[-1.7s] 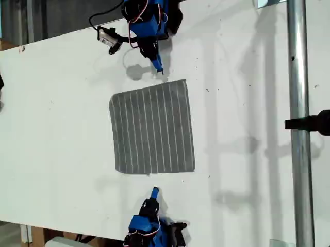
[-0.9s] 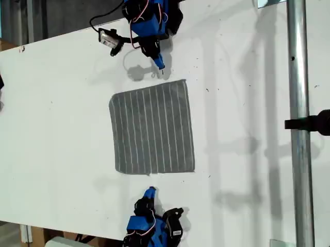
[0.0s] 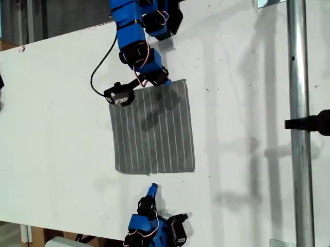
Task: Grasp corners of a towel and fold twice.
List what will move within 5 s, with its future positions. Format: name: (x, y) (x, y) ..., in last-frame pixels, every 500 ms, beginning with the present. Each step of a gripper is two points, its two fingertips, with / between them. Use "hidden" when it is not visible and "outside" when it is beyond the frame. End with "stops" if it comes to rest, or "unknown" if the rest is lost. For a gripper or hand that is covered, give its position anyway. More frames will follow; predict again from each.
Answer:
robot's left gripper: (155, 185)/(155, 185) (155, 185)/(155, 185) (155, 185)/(155, 185) (155, 185)/(155, 185) (155, 185)/(155, 185) (155, 185)/(155, 185) (155, 185)/(155, 185) (155, 185)/(155, 185) (155, 185)/(155, 185) (155, 183)/(155, 183) (164, 169)/(164, 168)
robot's right gripper: (166, 84)/(166, 84) (169, 81)/(154, 70) (172, 81)/(157, 70) (170, 85)/(162, 78) (167, 81)/(156, 72) (153, 89)/(153, 89) (148, 88)/(148, 88) (172, 78)/(156, 67) (165, 81)/(153, 70) (168, 85)/(167, 84) (168, 86)/(168, 86)

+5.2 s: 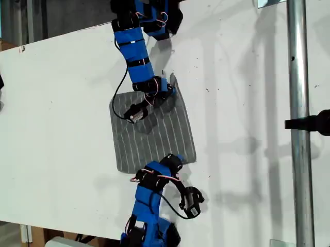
gray striped towel: (152, 128) (152, 128) (151, 127) (149, 127) (148, 127) (148, 126) (142, 125) (145, 124) (148, 125) (148, 126) (148, 118)
robot's left gripper: (178, 157)/(179, 157) (178, 157)/(193, 145) (184, 156)/(194, 145) (180, 159)/(185, 151) (183, 153)/(183, 153) (183, 159)/(183, 159) (128, 156)/(128, 156) (147, 161)/(147, 161) (139, 171)/(145, 157) (152, 182)/(156, 176) (151, 186)/(153, 183)
robot's right gripper: (168, 86)/(168, 86) (168, 86)/(168, 86) (168, 86)/(168, 86) (168, 86)/(168, 86) (171, 85)/(171, 85) (184, 88)/(184, 88) (124, 96)/(124, 96) (148, 90)/(147, 90) (139, 78)/(132, 62) (143, 66)/(144, 49) (146, 87)/(147, 69)

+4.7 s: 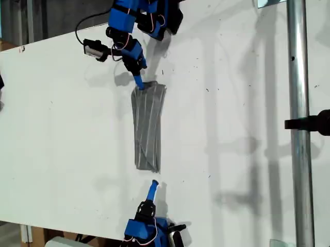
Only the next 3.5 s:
gray striped towel: (148, 126) (148, 114) (148, 102) (147, 107) (146, 118) stops
robot's left gripper: (152, 186)/(155, 182) (151, 186)/(153, 183) (151, 186)/(153, 183) (152, 186)/(154, 183) (152, 186)/(154, 183) (155, 183)/(156, 181) (162, 188)/(161, 184) (162, 189)/(164, 187)
robot's right gripper: (144, 70)/(146, 52) (145, 103)/(146, 91) (140, 60)/(140, 59) (134, 107)/(134, 106) (97, 100)/(98, 95) (113, 66)/(113, 66) (138, 68)/(138, 68) (148, 65)/(148, 65)

